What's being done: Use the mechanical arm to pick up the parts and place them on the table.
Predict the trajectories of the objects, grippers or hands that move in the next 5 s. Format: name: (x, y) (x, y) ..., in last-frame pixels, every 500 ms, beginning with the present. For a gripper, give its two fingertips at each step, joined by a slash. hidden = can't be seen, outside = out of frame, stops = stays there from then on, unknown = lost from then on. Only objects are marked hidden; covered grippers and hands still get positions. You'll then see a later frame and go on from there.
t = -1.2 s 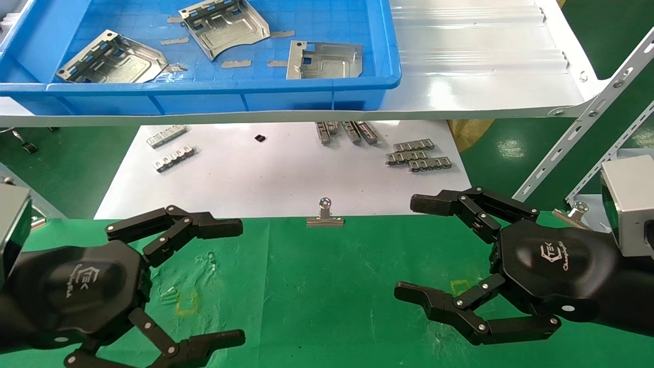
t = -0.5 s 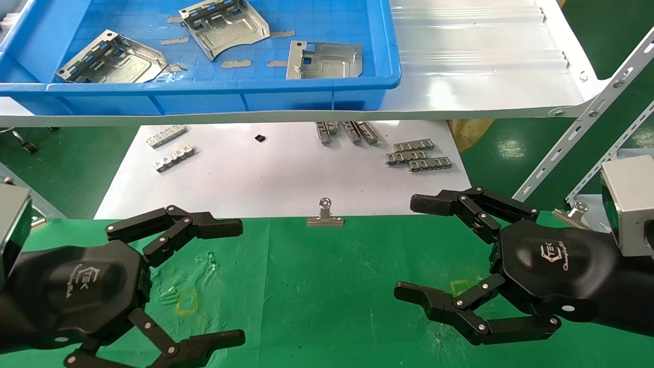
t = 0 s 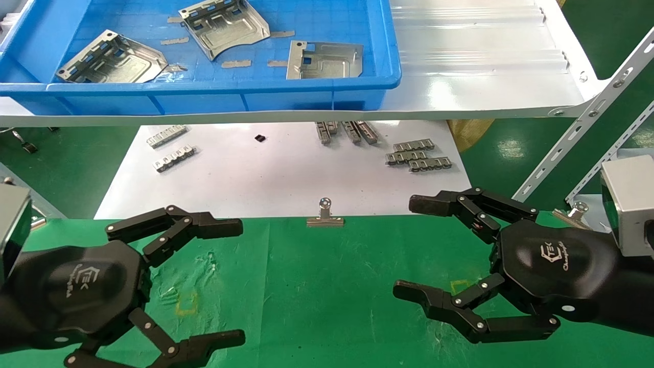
silver stamped metal bracket: (225, 25) (225, 25) (225, 25) (225, 25) (225, 25) (224, 24) (223, 22) (221, 17) (216, 0) (271, 28) (245, 123)
robot's left gripper: (241, 323)/(239, 232) (241, 323)/(239, 232) (241, 323)/(239, 232) (244, 202)/(231, 126) (253, 0)/outside (232, 5)/outside (217, 6)/outside outside outside outside (245, 94)/(245, 90)
robot's right gripper: (401, 284)/(410, 199) (395, 273)/(403, 205) (388, 251)/(392, 220) (388, 239)/(389, 231) (388, 237)/(388, 233) (388, 240)/(389, 230) (389, 256)/(394, 216) (396, 276)/(405, 203) (402, 285)/(410, 199) stops

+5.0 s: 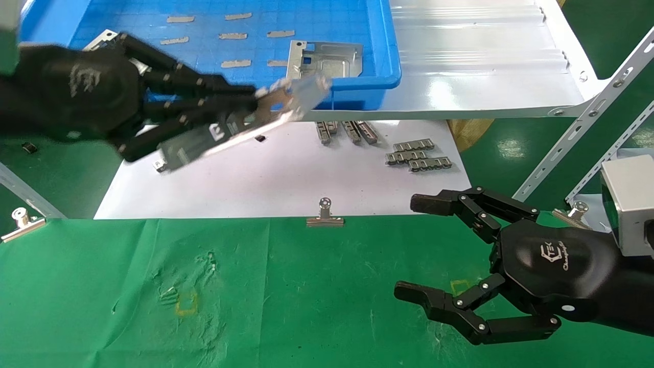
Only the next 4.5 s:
silver stamped metal bracket: (245, 123) (224, 254) (197, 300) (187, 308) stops
robot's left gripper: (245, 94)/(245, 90) (222, 224)/(222, 221) (198, 266)/(198, 263) (188, 281)/(189, 278) (191, 284)/(192, 276) (190, 268)/(186, 243) (198, 272)/(190, 229) (216, 270)/(206, 217) (229, 273)/(220, 212) (238, 296)/(232, 220)

